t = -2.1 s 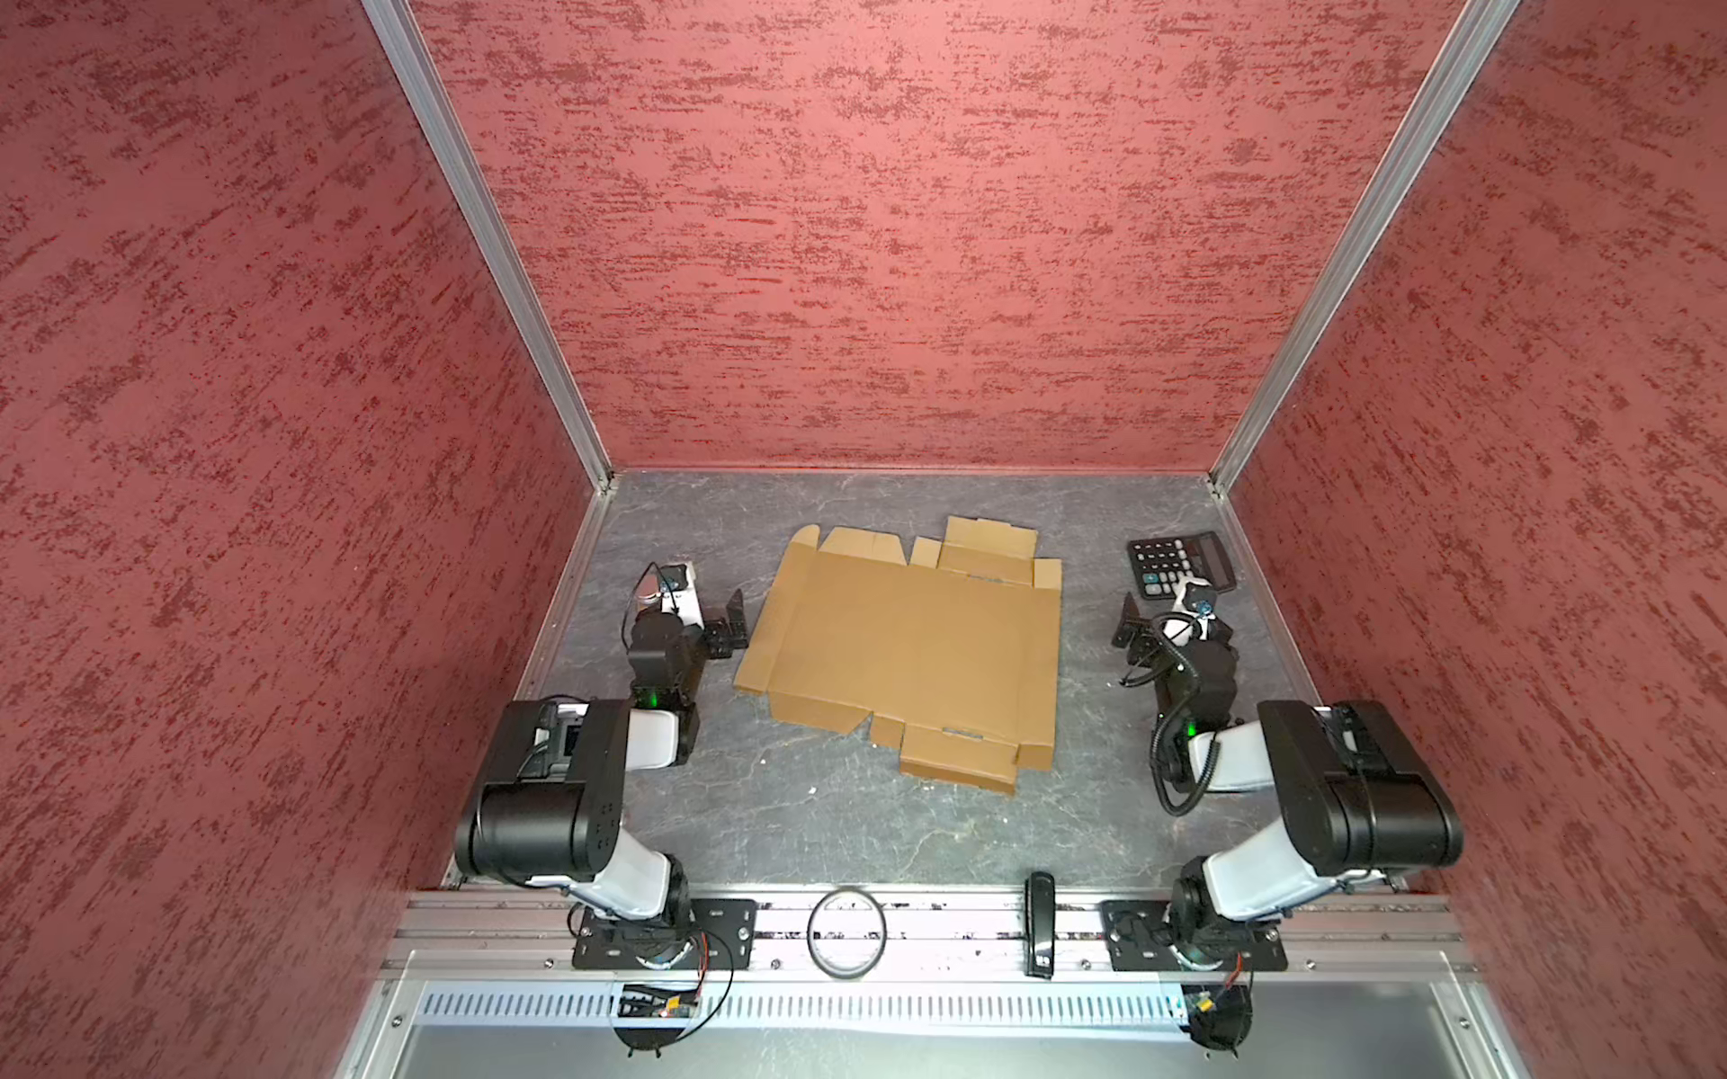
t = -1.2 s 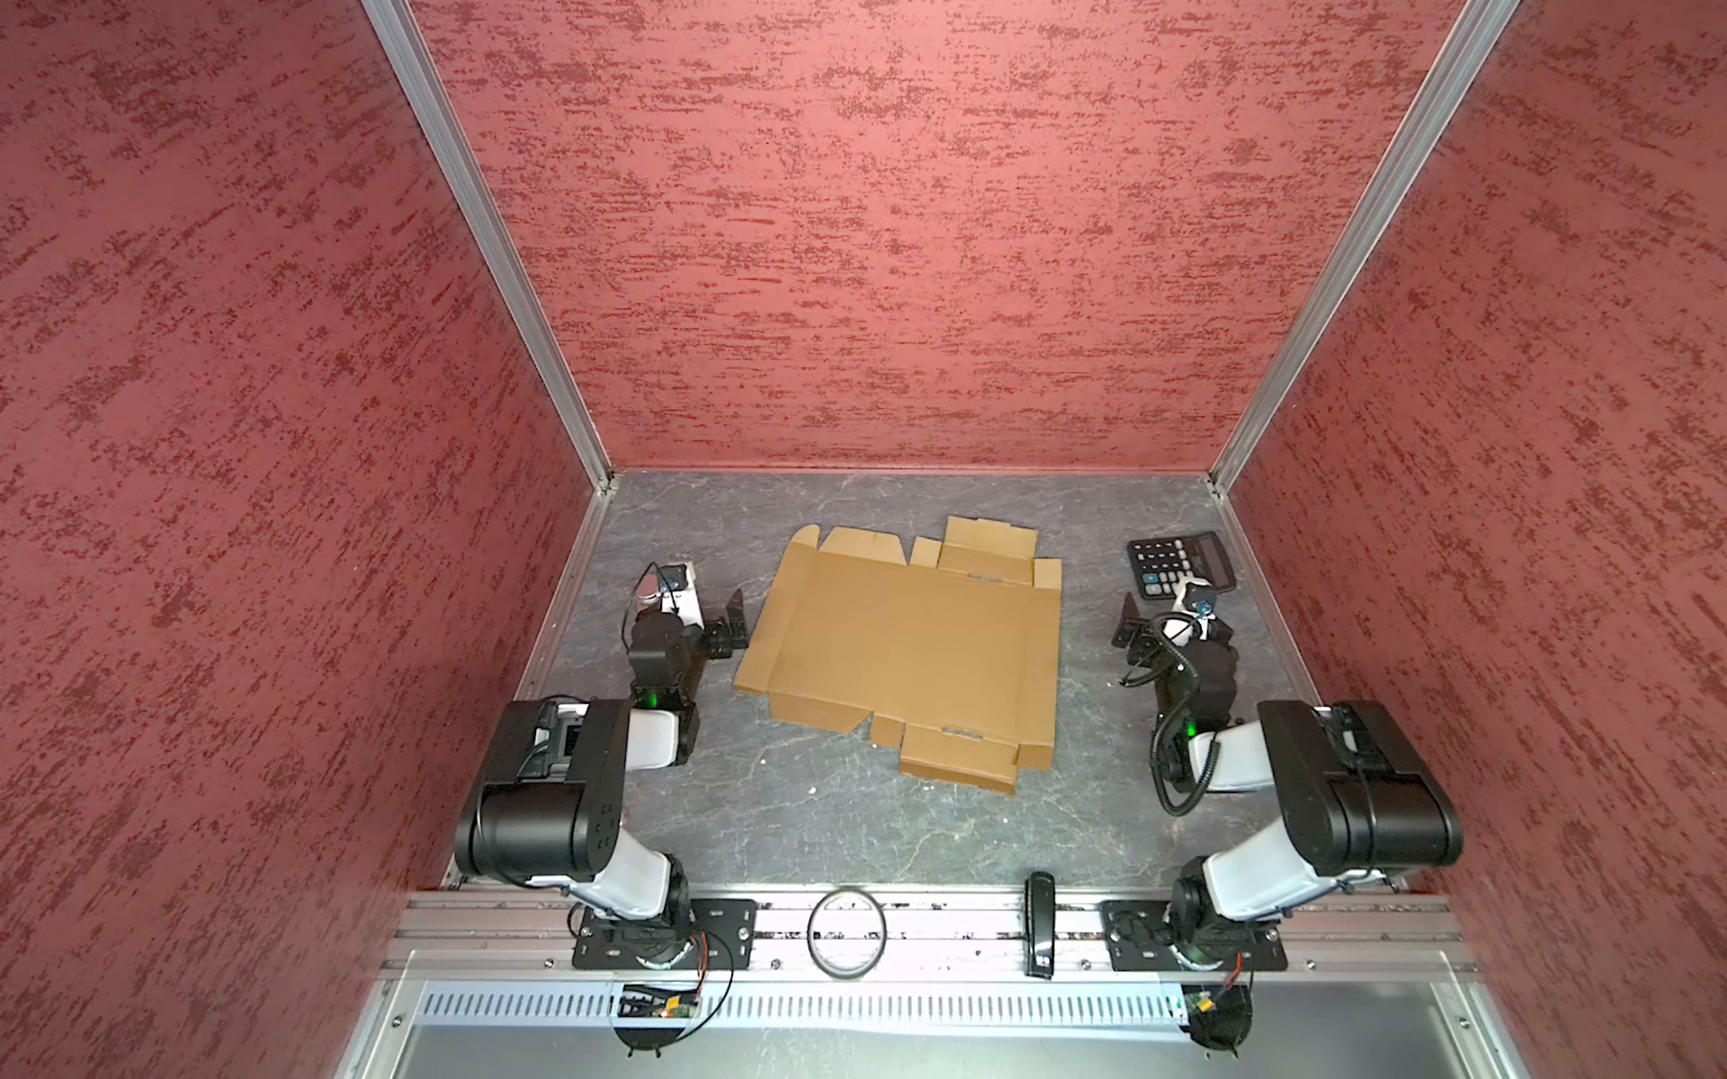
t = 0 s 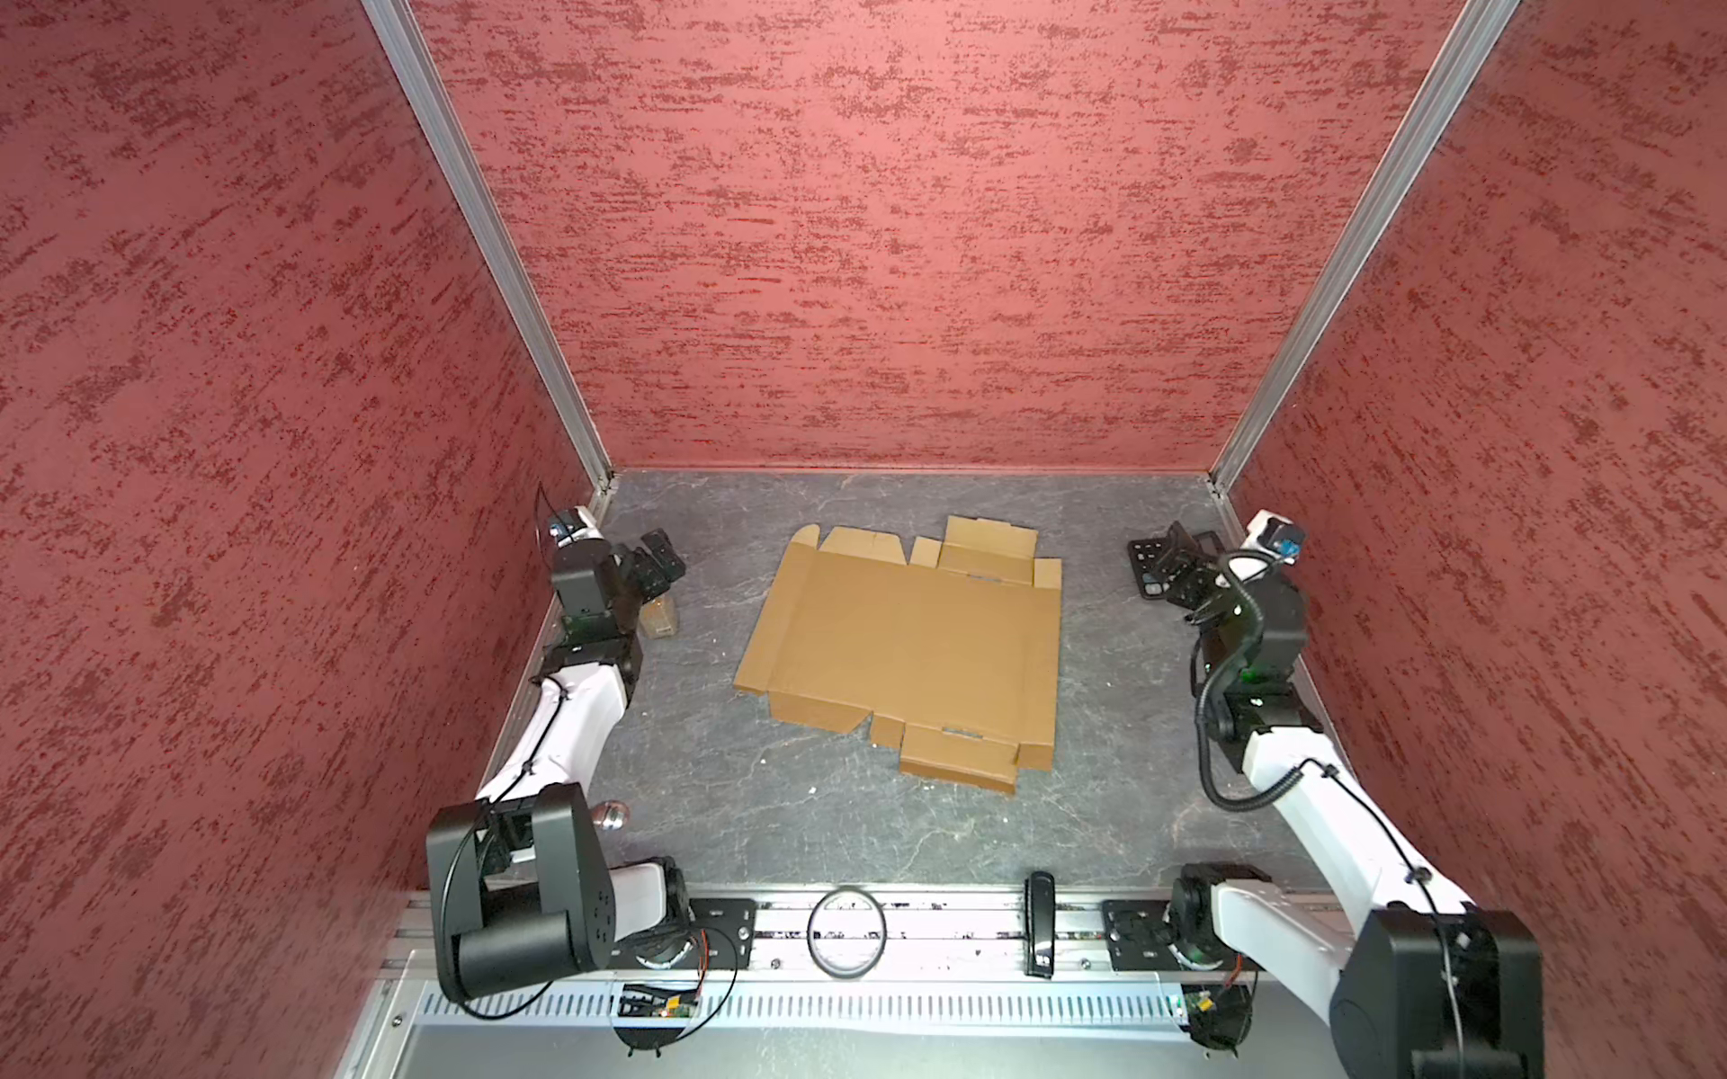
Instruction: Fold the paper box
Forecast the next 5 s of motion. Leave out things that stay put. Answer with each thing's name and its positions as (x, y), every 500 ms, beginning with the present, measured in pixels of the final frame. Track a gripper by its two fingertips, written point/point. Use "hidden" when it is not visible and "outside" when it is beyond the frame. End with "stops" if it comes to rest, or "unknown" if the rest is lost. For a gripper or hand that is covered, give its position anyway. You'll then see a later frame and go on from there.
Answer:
robot's left gripper: (607, 567)/(664, 535) (699, 600)/(751, 573) (737, 578)/(791, 559) (768, 602)/(816, 588) (764, 607)/(813, 594) (755, 614)/(803, 599) (754, 621)/(803, 606) stops
robot's right gripper: (1175, 526)/(1241, 551) (1110, 578)/(1172, 601) (1065, 599)/(1121, 626) (1038, 662)/(1077, 681) (1037, 689)/(1069, 706) (1035, 693)/(1061, 707) (1033, 685)/(1055, 696) (1032, 683)/(1052, 692) (1030, 676)/(1049, 685) stops

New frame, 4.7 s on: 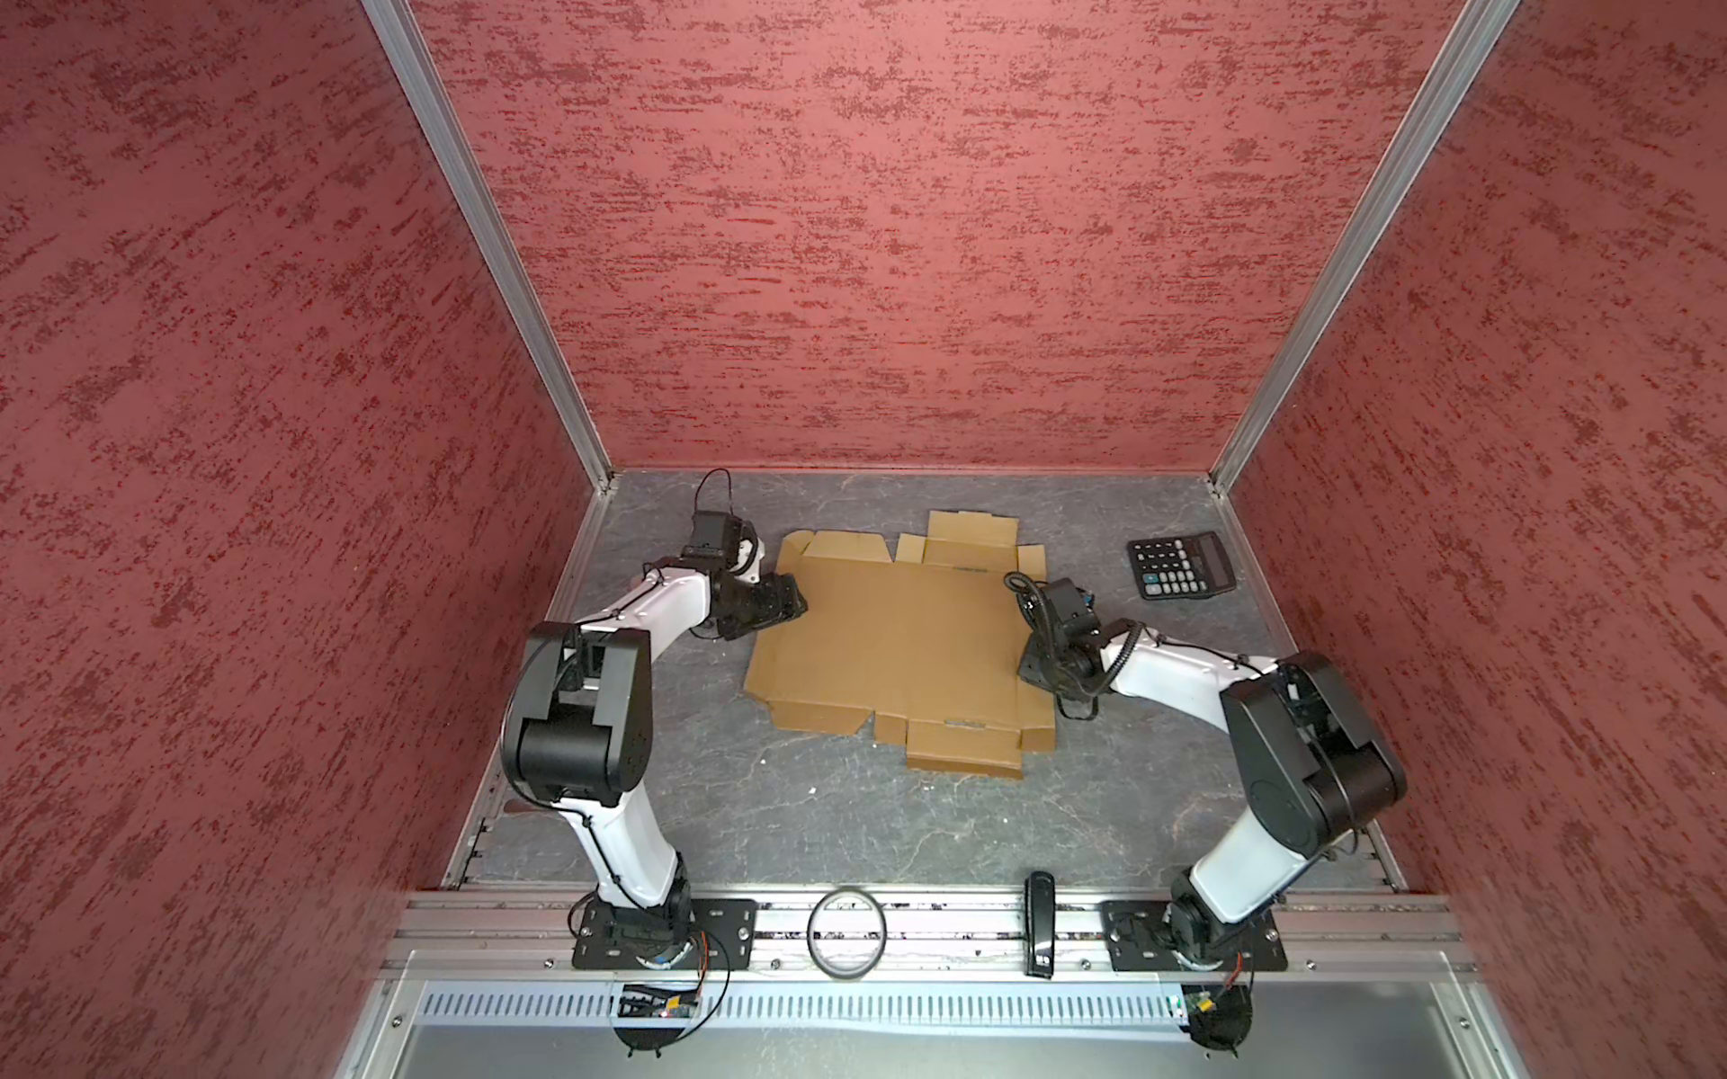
brown cardboard box: (907, 642) (907, 642) (908, 622) (912, 600) (908, 604) (892, 616) (882, 624) stops
robot's left gripper: (764, 621)/(806, 608) (774, 627)/(808, 618) (778, 632)/(791, 628) (784, 636)/(785, 635) (792, 678)/(793, 677) (823, 738)/(826, 731) (839, 746)/(858, 710) (841, 754)/(878, 706) (783, 693)/(831, 652) (756, 587)/(804, 555) (760, 568)/(807, 540)
robot's right gripper: (1031, 670)/(1050, 678) (1031, 670)/(1050, 678) (1035, 673)/(1060, 682) (1061, 652)/(1105, 665) (1060, 627)/(1108, 641) (1047, 621)/(1091, 636) (1027, 640)/(1059, 652) (1015, 635)/(1044, 646) (1009, 603)/(1028, 610) (1015, 593)/(1025, 595) (1032, 598)/(1036, 599)

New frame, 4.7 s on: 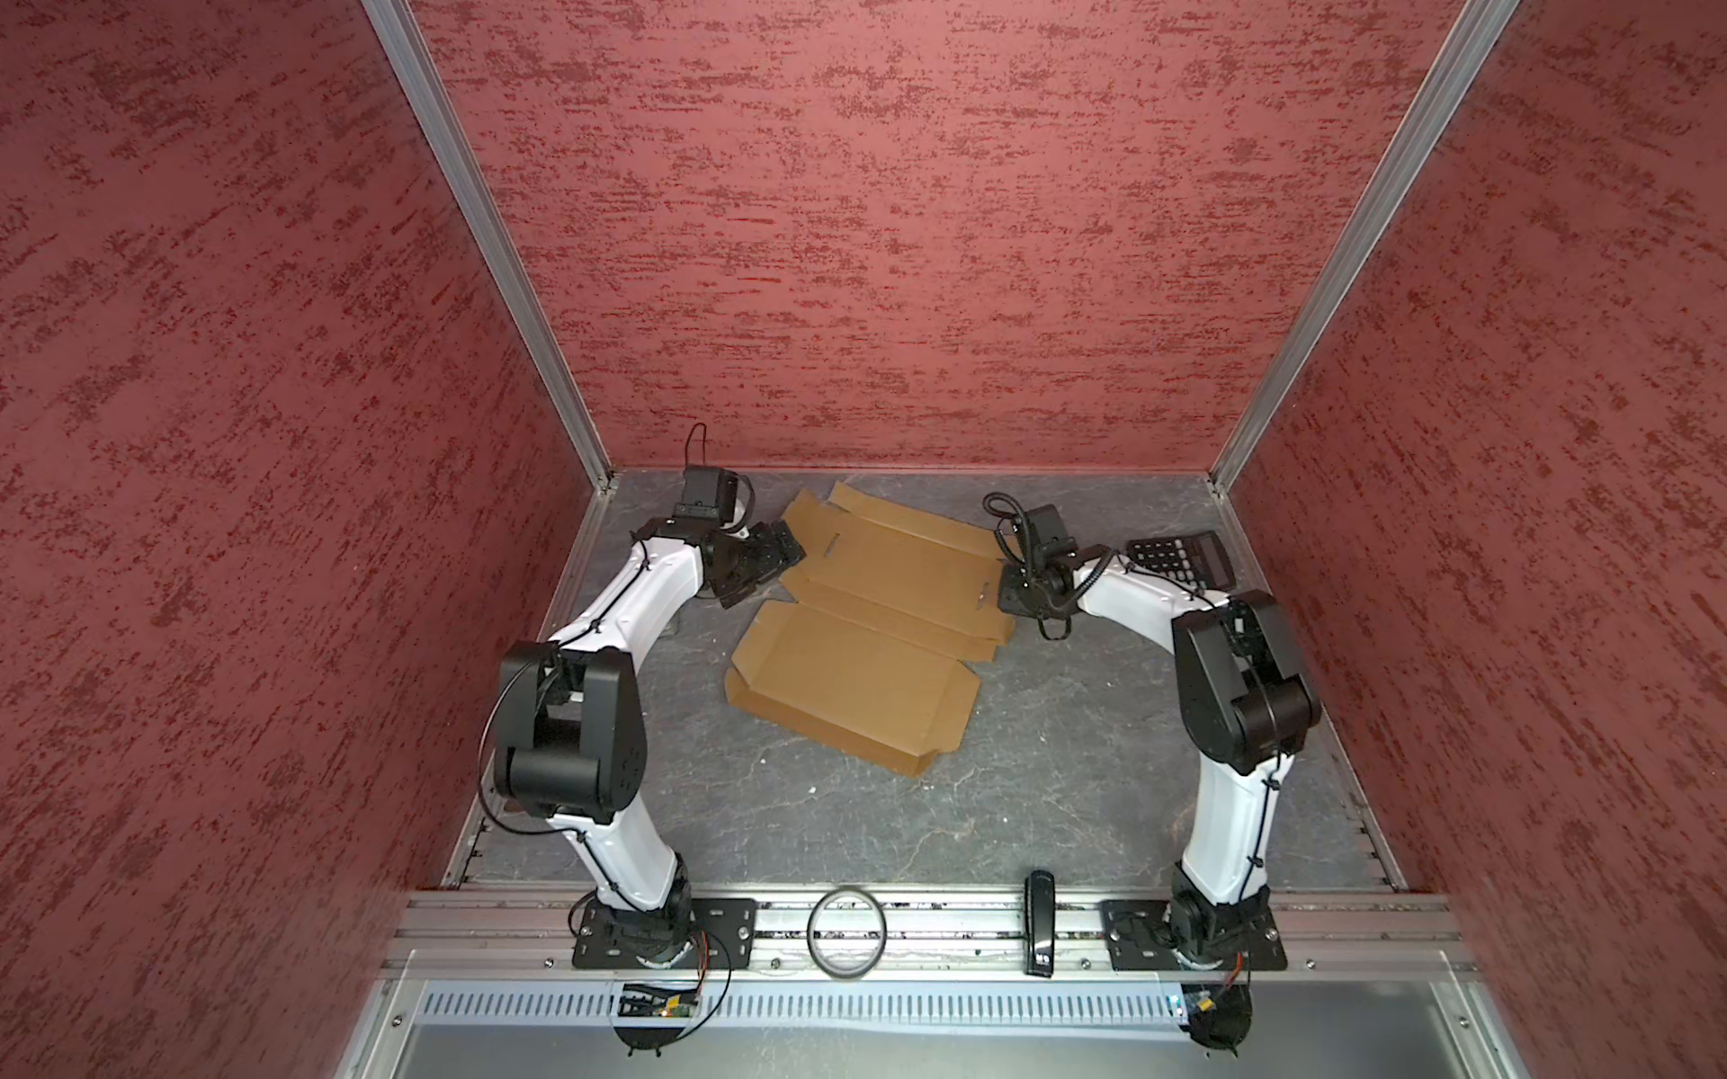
brown cardboard box: (874, 629) (892, 633) (910, 637) (920, 640) (919, 644) (918, 648) (920, 649) (922, 637) (928, 622) (937, 622) (946, 629)
robot's left gripper: (756, 584)/(803, 554) (760, 569)/(807, 541) (761, 559)/(810, 534) (777, 567)/(814, 549) (793, 561)/(819, 550) (794, 561)/(812, 554) (797, 576)/(798, 575) (793, 578)/(794, 578) (789, 566)/(789, 566) (812, 580)/(813, 580) (822, 586)/(822, 586)
robot's right gripper: (1017, 599)/(1024, 600) (1044, 595)/(1048, 596) (1045, 569)/(1047, 568) (1041, 565)/(1043, 564) (1037, 564)/(1040, 563) (1034, 568)/(1038, 567) (1030, 570)/(1036, 569) (1020, 557)/(1072, 553) (1031, 514)/(1071, 532) (978, 522)/(1001, 558) (952, 487)/(974, 527)

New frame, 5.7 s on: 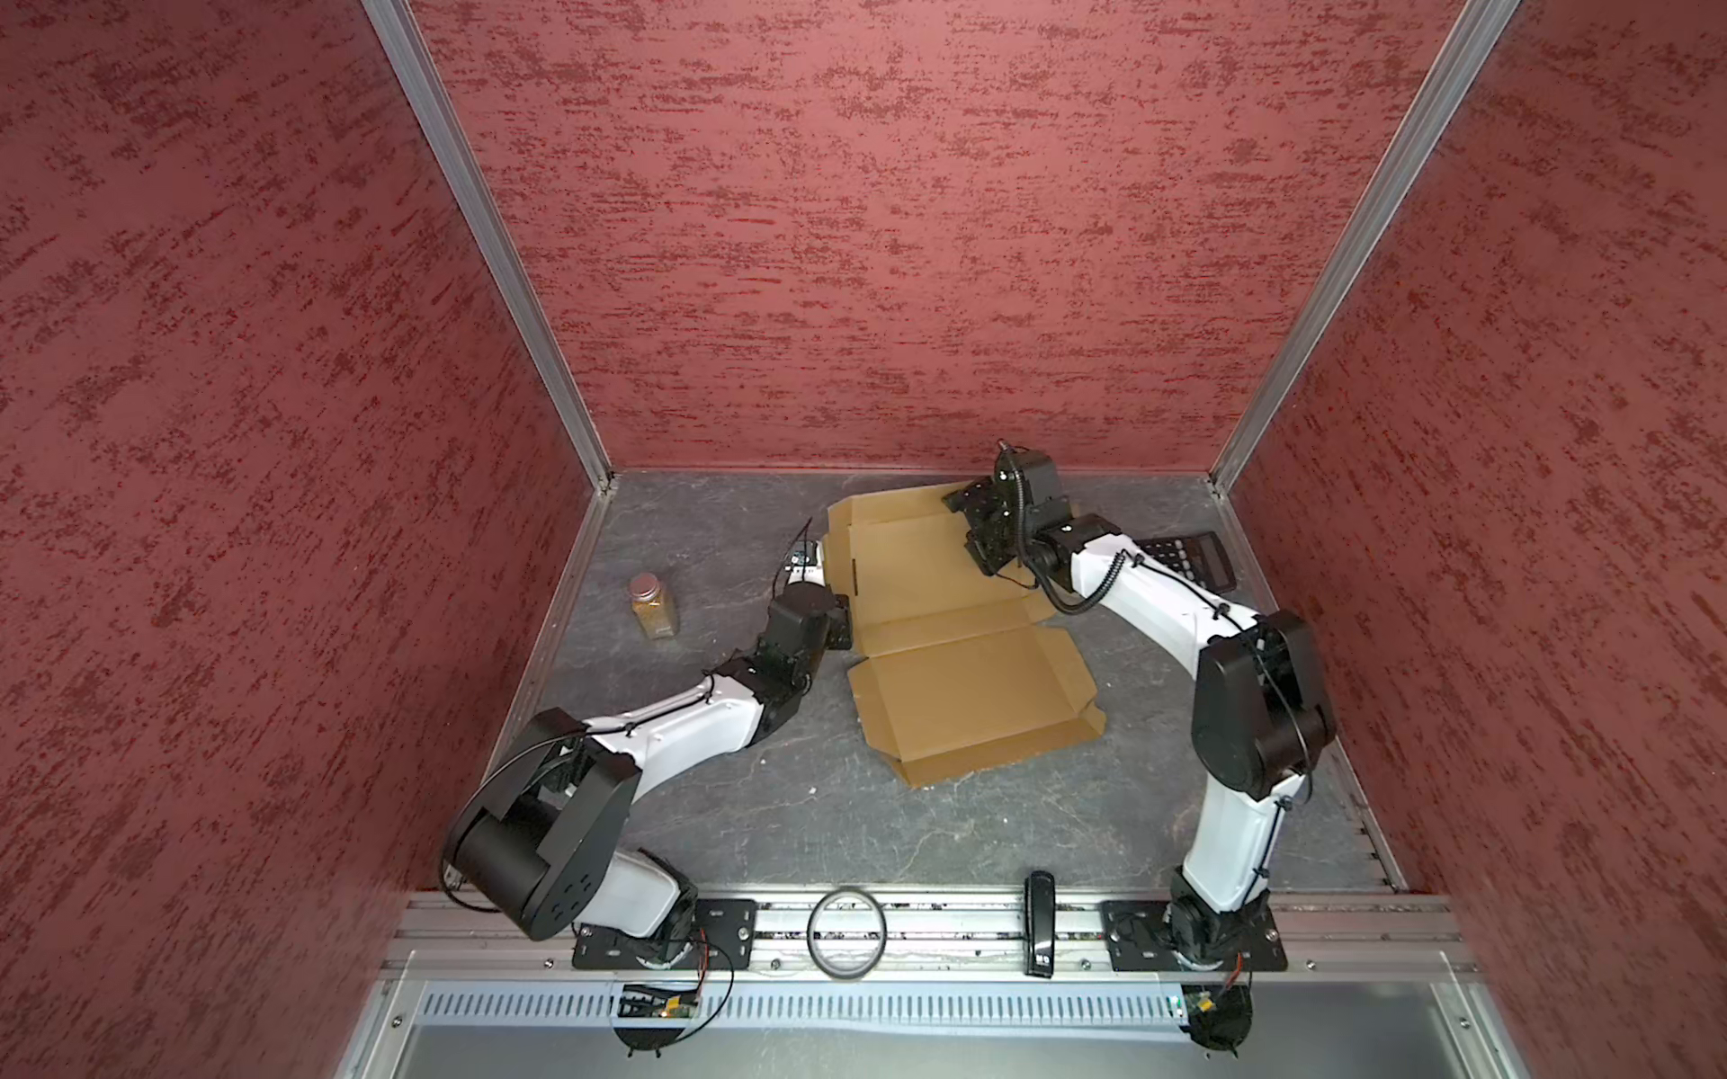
robot's left gripper: (827, 589)/(828, 589) (829, 593)/(830, 593) (832, 590)/(833, 590) (833, 593)/(834, 593) (833, 595)/(834, 595) (834, 593)/(835, 593) (834, 592)/(835, 592) (834, 595)/(835, 595) (819, 594)/(839, 595) (794, 603)/(821, 602) (782, 629)/(812, 627)

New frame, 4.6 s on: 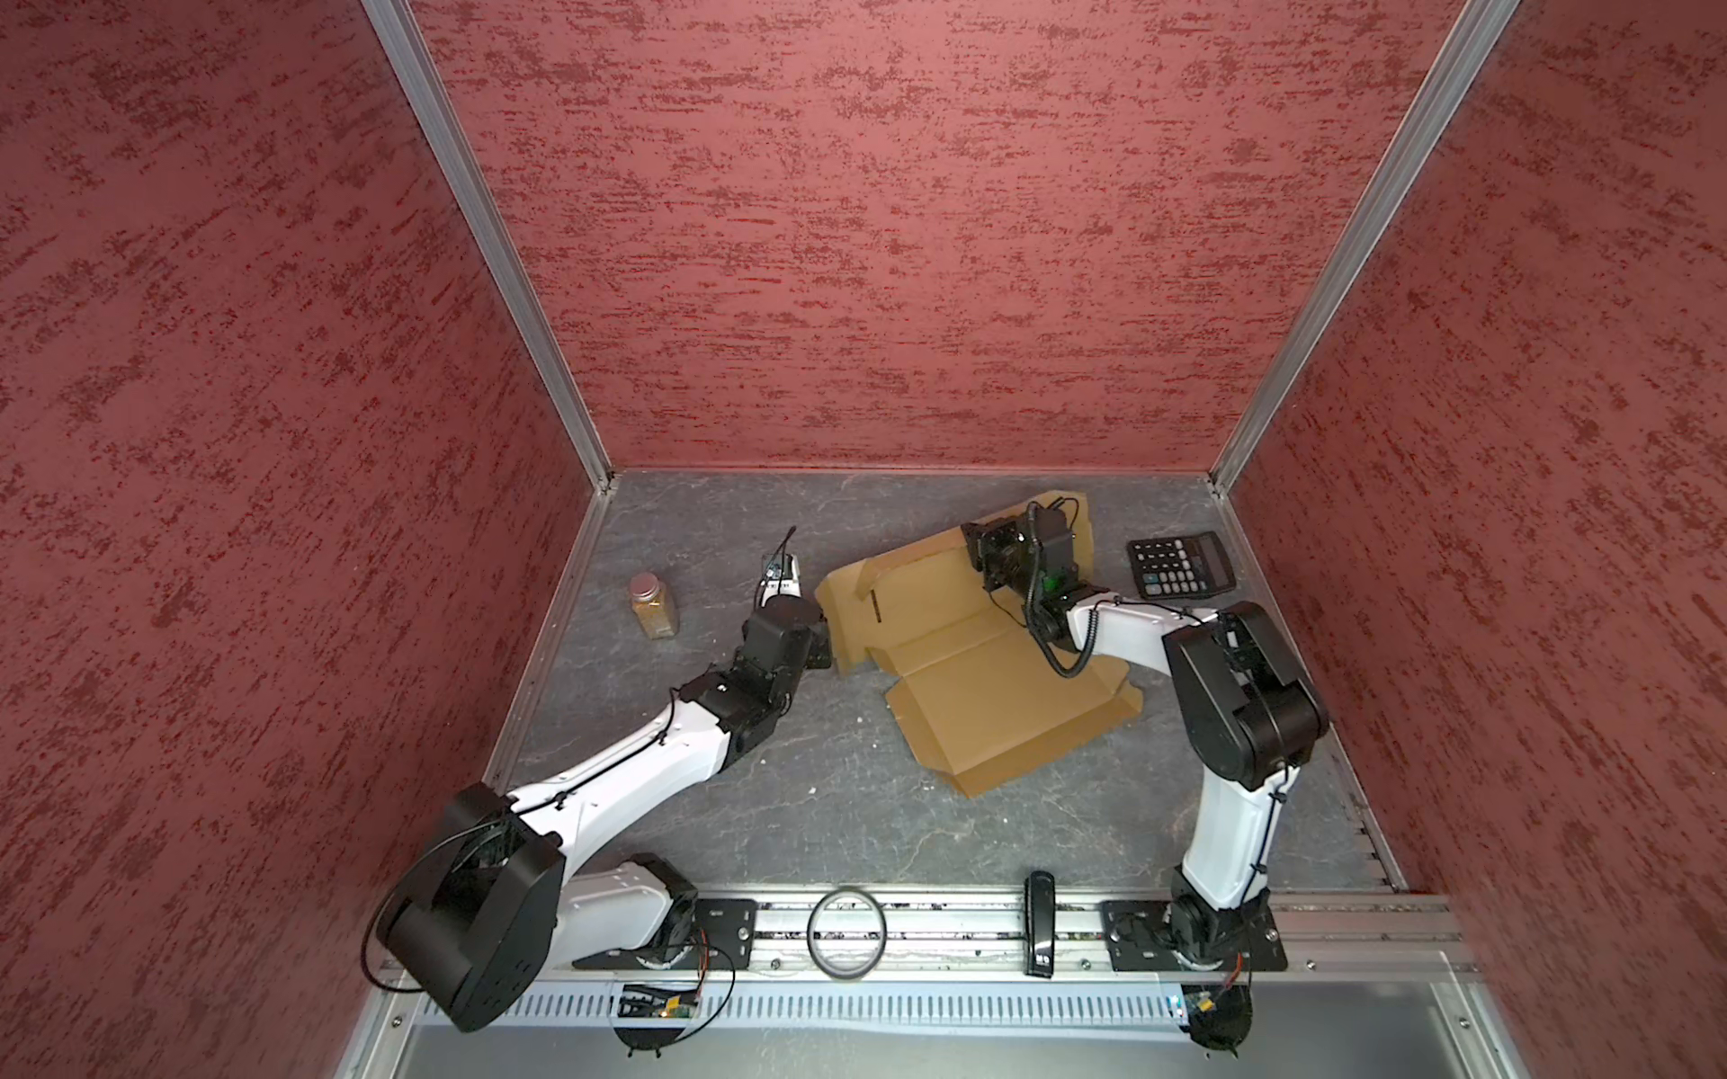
brown cardboard box: (985, 639) (977, 625) (969, 610) (963, 599) (961, 593) (963, 593) stops
robot's left gripper: (790, 609)/(818, 608) (778, 627)/(809, 624) (762, 629)/(800, 623) (769, 628)/(812, 624) (784, 616)/(827, 614) (801, 603)/(843, 603) (810, 606)/(854, 608) (806, 607)/(853, 610) (801, 603)/(852, 604) (799, 601)/(851, 602) (814, 602)/(865, 603)
robot's right gripper: (970, 524)/(970, 525) (965, 516)/(965, 516) (962, 511)/(962, 511) (961, 506)/(961, 507) (957, 497)/(957, 497) stops

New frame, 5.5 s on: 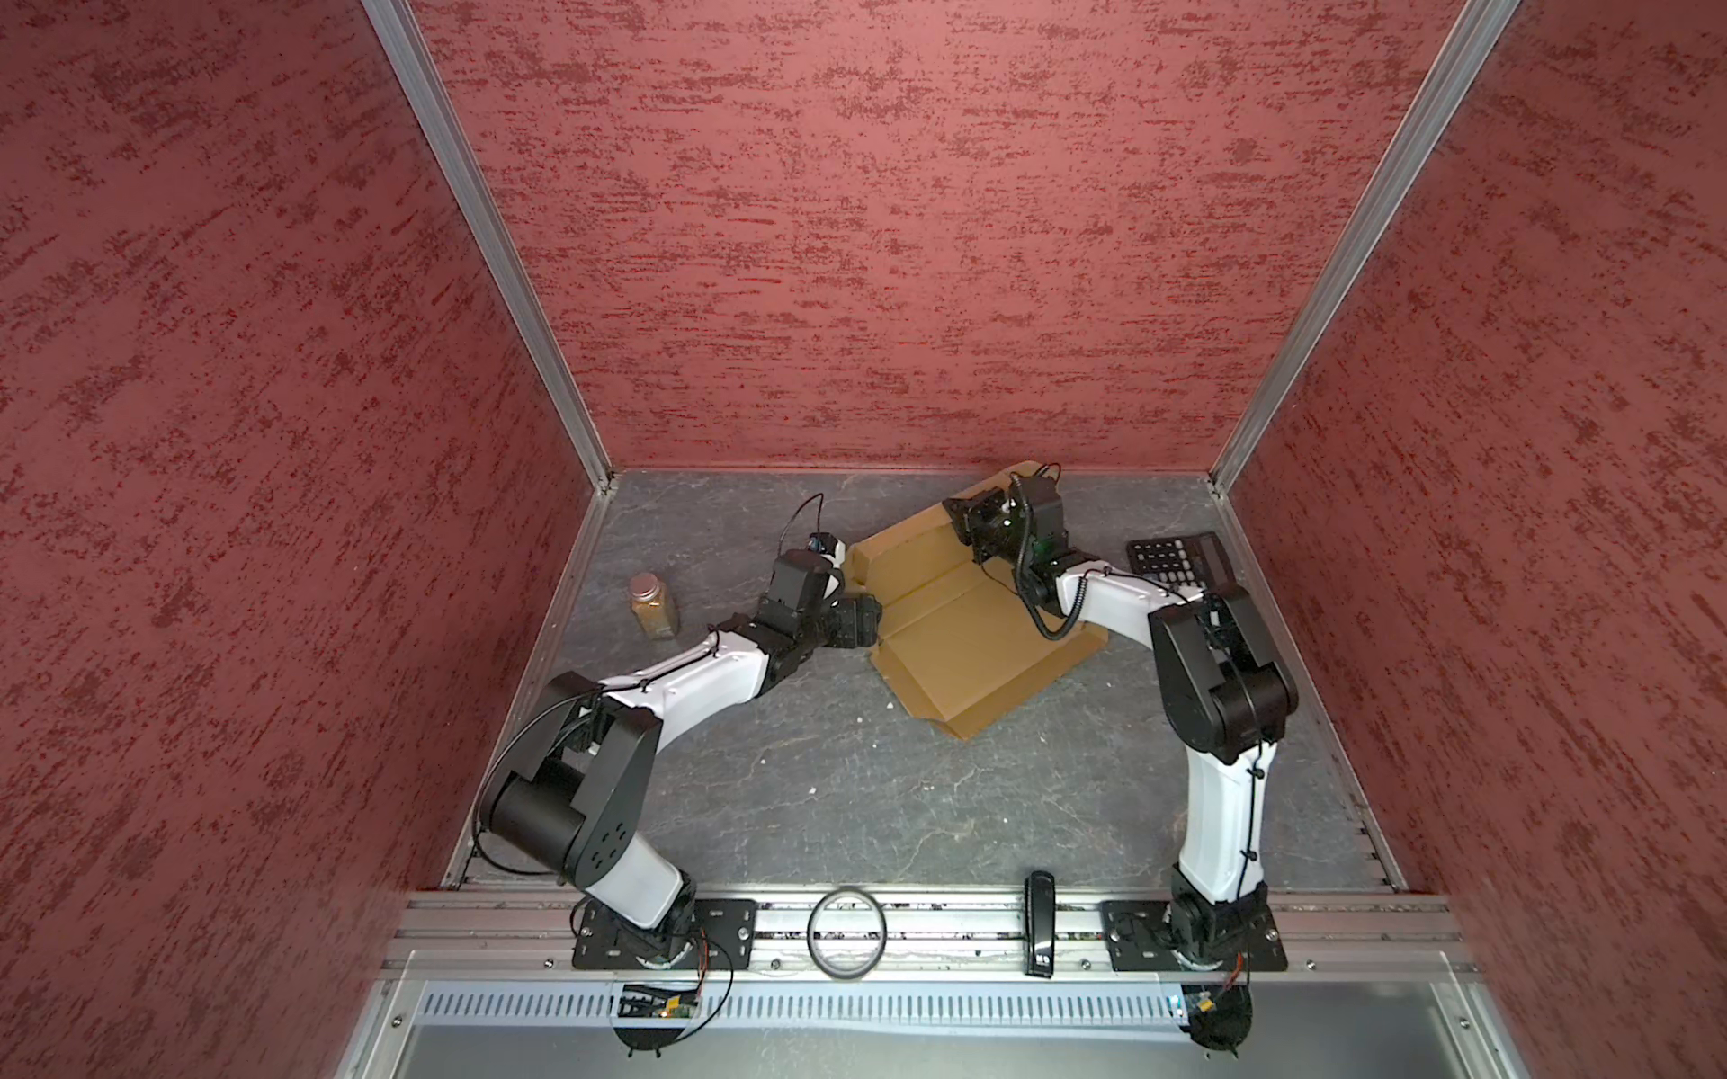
robot's left gripper: (831, 607)/(880, 610) (839, 597)/(889, 600) (790, 612)/(841, 612) (803, 628)/(849, 629) (824, 613)/(867, 617) (845, 602)/(886, 607) (855, 605)/(891, 609) (848, 596)/(892, 603) (803, 622)/(846, 627) (827, 613)/(866, 622) (841, 599)/(875, 607)

